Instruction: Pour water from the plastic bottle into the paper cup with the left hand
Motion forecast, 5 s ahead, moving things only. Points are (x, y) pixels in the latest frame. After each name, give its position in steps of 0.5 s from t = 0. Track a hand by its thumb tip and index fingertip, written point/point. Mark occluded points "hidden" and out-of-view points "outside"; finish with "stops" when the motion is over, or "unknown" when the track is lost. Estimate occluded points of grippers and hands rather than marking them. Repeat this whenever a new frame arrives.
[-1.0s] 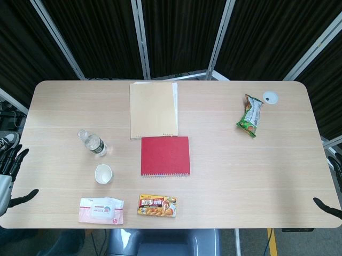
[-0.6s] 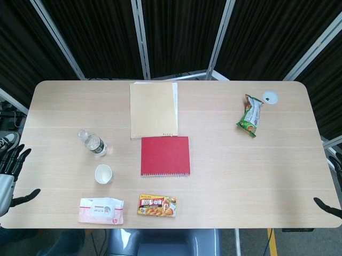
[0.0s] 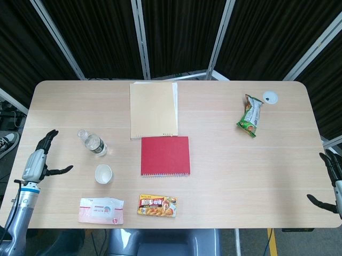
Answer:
clear plastic water bottle: (94, 143) (94, 143) (94, 143) (95, 143) (96, 140) (94, 137) (80, 138) (74, 150) (79, 153) (79, 151) (75, 149)
left robot hand: (73, 166)/(58, 131) (87, 155)/(73, 125) (102, 152)/(91, 122) (106, 149)/(98, 123) (107, 143)/(106, 131) (104, 140)/(104, 134) (89, 145)/(86, 129) (76, 159)/(81, 142) (79, 162)/(88, 145) (80, 162)/(91, 145) (76, 162)/(88, 145)

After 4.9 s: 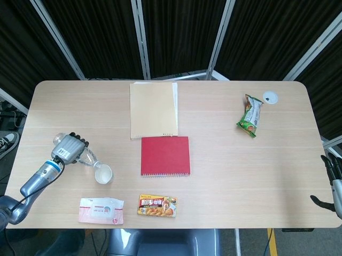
clear plastic water bottle: (75, 149) (75, 148) (75, 147) (77, 149) (85, 137) (99, 136) (105, 139) (106, 141) (106, 144) (105, 148) (105, 150)
left robot hand: (76, 162)/(88, 145) (75, 161)/(88, 145) (74, 161)/(87, 144) (79, 159)/(87, 143) (95, 143)/(97, 137) (110, 139)/(111, 136) (115, 140)/(116, 138) (118, 145)/(117, 137) (118, 148)/(115, 130) (115, 153)/(114, 131) (108, 158)/(106, 130)

